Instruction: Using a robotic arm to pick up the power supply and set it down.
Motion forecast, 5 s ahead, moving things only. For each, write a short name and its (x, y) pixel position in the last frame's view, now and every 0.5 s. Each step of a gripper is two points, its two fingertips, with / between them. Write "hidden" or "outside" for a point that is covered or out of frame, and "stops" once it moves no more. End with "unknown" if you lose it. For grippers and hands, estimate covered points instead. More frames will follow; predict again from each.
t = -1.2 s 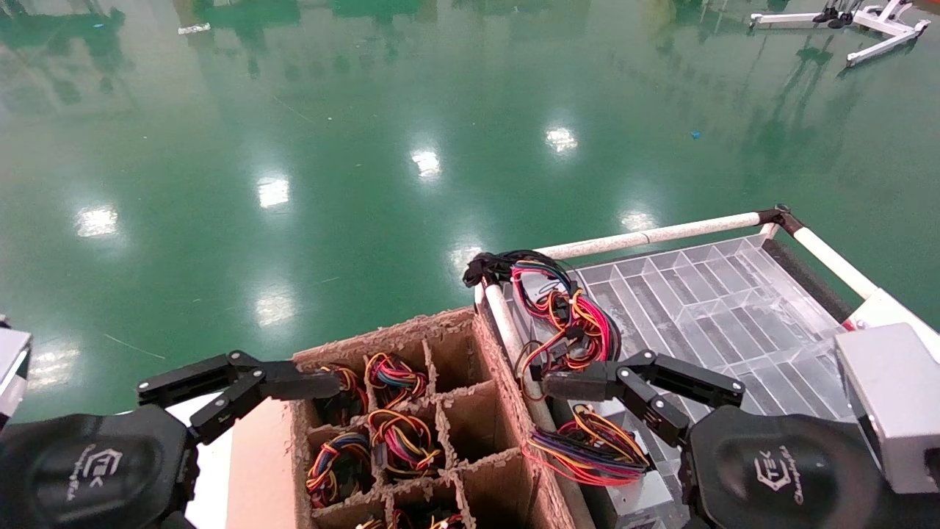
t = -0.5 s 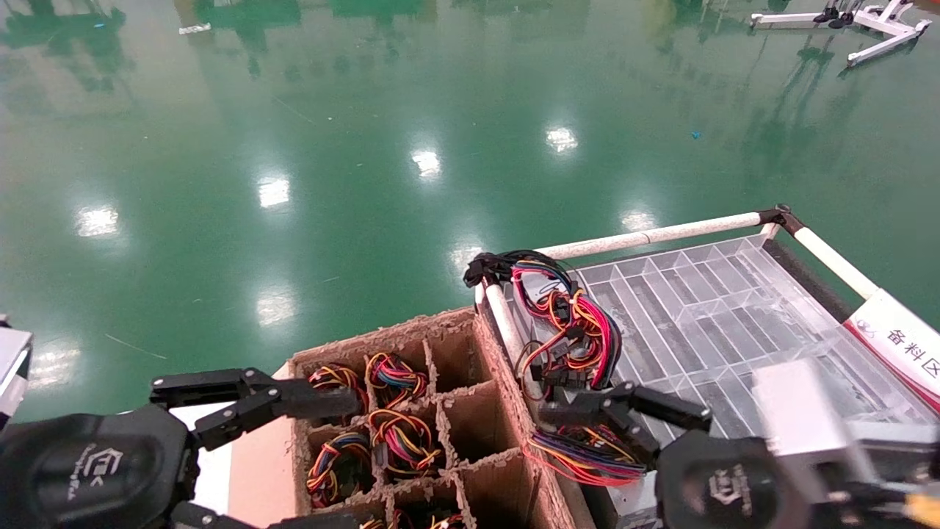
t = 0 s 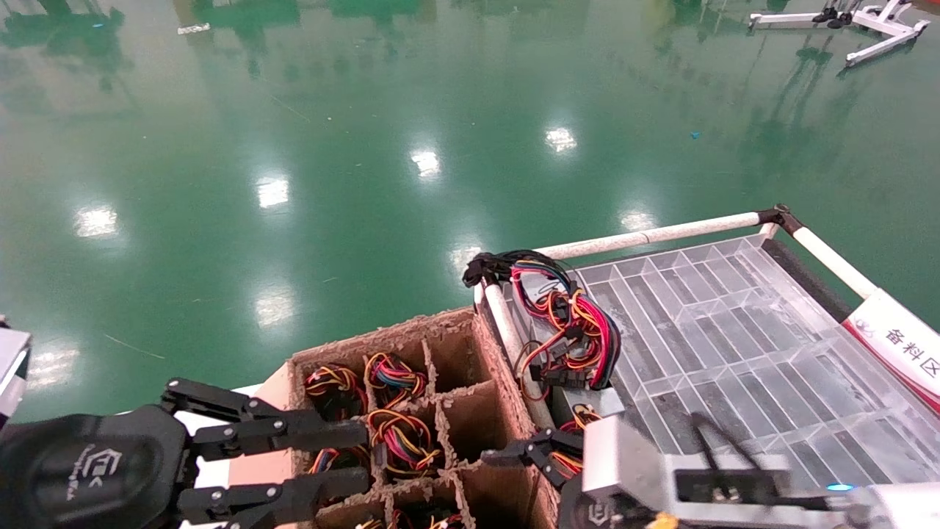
grey power supply with coloured cables: (430, 523) (430, 523) (430, 523) (428, 524) (426, 525) (480, 397) (534, 270) (587, 198) (637, 209) (613, 233) (570, 250)
robot's left gripper: (361, 486)/(361, 425) (365, 460)/(364, 446) (365, 459)/(365, 448) (363, 479)/(362, 430) (350, 519)/(351, 402) outside/(339, 385) stops
robot's right gripper: outside/(493, 481) outside/(463, 502) outside/(452, 521) outside outside (473, 389)/(474, 383) (550, 159)/(551, 154) (627, 52)/(629, 47) (658, 104)/(659, 99) (607, 164)/(607, 161) (564, 184)/(564, 181)

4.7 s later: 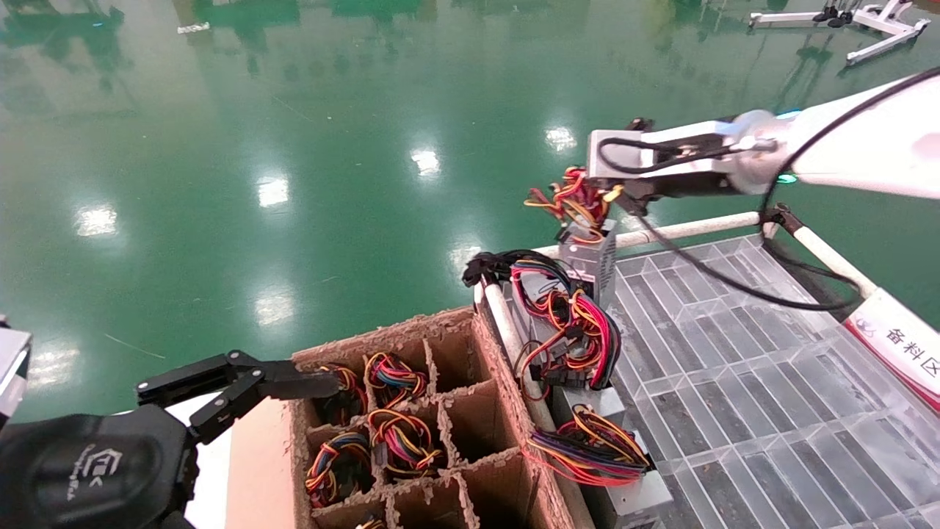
grey power supply with coloured cables: (585, 247) (561, 253) (573, 256) (585, 262) (587, 262) (580, 257) (580, 263) (580, 269) (580, 275) (579, 279) (578, 284)
robot's right gripper: (585, 177)/(585, 173) (558, 189)/(559, 186) (570, 197)/(572, 194) (594, 200)/(596, 197) (594, 199)/(596, 196) (592, 197)/(594, 194) (574, 208)/(575, 206) (581, 213)/(583, 210) (584, 220)/(587, 216) (598, 207)/(608, 194) (602, 213)/(628, 181)

